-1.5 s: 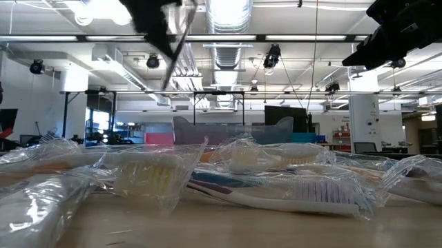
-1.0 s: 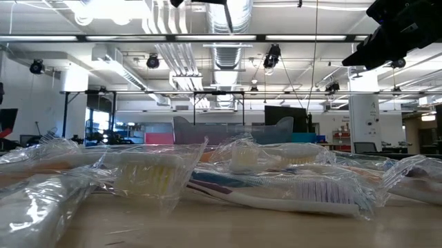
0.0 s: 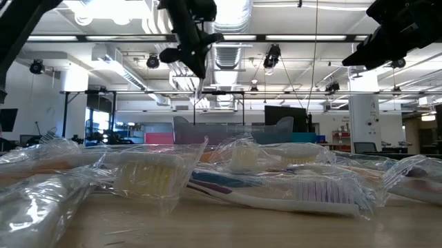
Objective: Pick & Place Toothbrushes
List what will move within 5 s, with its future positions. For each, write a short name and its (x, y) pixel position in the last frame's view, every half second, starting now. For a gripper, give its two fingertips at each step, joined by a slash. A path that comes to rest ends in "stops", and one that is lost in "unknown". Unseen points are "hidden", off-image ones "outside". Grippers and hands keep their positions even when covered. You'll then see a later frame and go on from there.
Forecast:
wrapped white toothbrush: (202, 77) (200, 95) (198, 114) (195, 128) (192, 133) hidden hidden hidden hidden hidden hidden
robot's left gripper: (200, 80)/(201, 80) (198, 102)/(200, 102) (192, 126)/(193, 126) (188, 136)/(189, 136) (179, 146)/(181, 146) (176, 148)/(179, 148) (172, 149)/(180, 148) (172, 148)/(178, 148) (176, 148)/(178, 148) (175, 142)/(175, 142) (176, 141)/(176, 141)

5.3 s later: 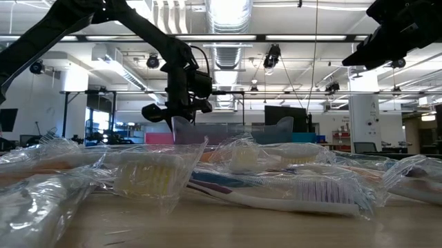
robot's left gripper: (175, 141)/(177, 141) (175, 141)/(179, 140) (185, 122)/(189, 120) (186, 61)/(189, 58) outside outside (155, 14)/(155, 14) (128, 70)/(127, 70) (118, 105)/(114, 107) (106, 137)/(100, 139) (95, 155)/(88, 156)

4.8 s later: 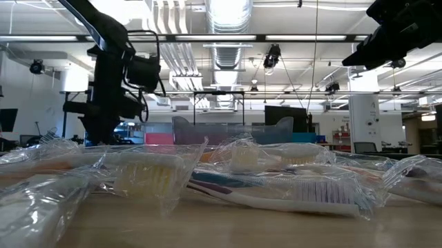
wrapped orange toothbrush: hidden hidden hidden hidden hidden (95, 127) (159, 67) (207, 17) (202, 15) stops
robot's left gripper: (102, 148)/(96, 149) (95, 161)/(88, 162) (94, 162)/(87, 163) (93, 162)/(90, 162) (82, 152)/(79, 153) (68, 128)/(65, 127) (162, 82)/(159, 81) (211, 28)/(210, 27) (207, 21)/(205, 20) stops
robot's right gripper: (343, 64)/(343, 64) (343, 64)/(343, 64) (343, 64)/(343, 64) (343, 64)/(343, 65) (343, 64)/(343, 65) (343, 64)/(343, 64) (343, 64)/(343, 64) (343, 64)/(343, 64) (327, 35)/(327, 36) (290, 22)/(290, 23) (263, 4)/(263, 4)

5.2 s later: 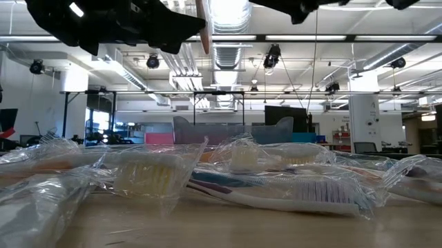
wrapped orange toothbrush: (202, 17) (202, 17) (202, 17) (202, 18) (202, 18) (203, 20) (219, 24) (245, 41) (258, 67) (261, 93) (263, 109)
robot's left gripper: (206, 25)/(205, 24) (206, 25)/(205, 24) (206, 26)/(205, 25) (206, 26)/(205, 25) (206, 27)/(205, 26) (208, 33)/(202, 27) (208, 48)/(205, 46) (207, 52)/(206, 51) stops
robot's right gripper: outside outside outside/(206, 6) (198, 6)/(202, 10) (199, 8)/(200, 9) (200, 12)/(201, 12) (209, 12)/(209, 13) (250, 42)/(251, 42) (260, 75)/(261, 76) (256, 97)/(256, 97) (261, 124)/(262, 124)

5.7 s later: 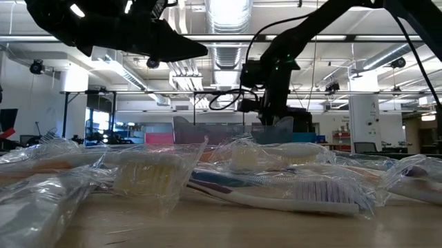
robot's right gripper: (267, 144)/(268, 144) (271, 147)/(271, 147) (269, 147)/(273, 148) (266, 142)/(276, 143) (264, 110)/(270, 113) (267, 60)/(269, 61) (278, 18)/(279, 19) (326, 3)/(326, 3) (414, 7)/(414, 8) (425, 76)/(424, 76) (433, 95)/(414, 95)

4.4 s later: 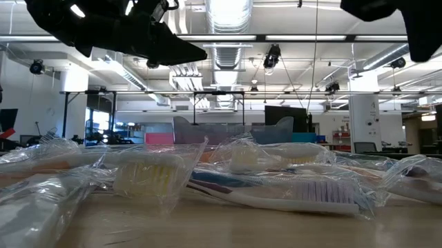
wrapped blue toothbrush: (423, 176) (423, 176) (423, 176) (423, 176) (425, 178) (414, 174) (412, 136) (363, 72) (295, 46) (262, 53) (247, 66)
wrapped purple toothbrush: (425, 174) (425, 174) (425, 174) (425, 174) (421, 174) (395, 167) stops
robot's left gripper: (206, 56)/(205, 54) (206, 56)/(205, 54) (206, 58)/(204, 56) (206, 58)/(204, 56) (206, 58)/(204, 56) (206, 58)/(204, 56) (206, 58)/(204, 56) (206, 58)/(204, 56) (202, 55)/(203, 54) (185, 30)/(185, 25) (175, 23)/(174, 16)
robot's right gripper: (424, 63)/(423, 63) (431, 94)/(419, 94) outside/(428, 109) outside outside outside outside (412, 94)/(409, 95) (309, 56)/(309, 57) (271, 60)/(271, 61) (255, 71)/(256, 72)

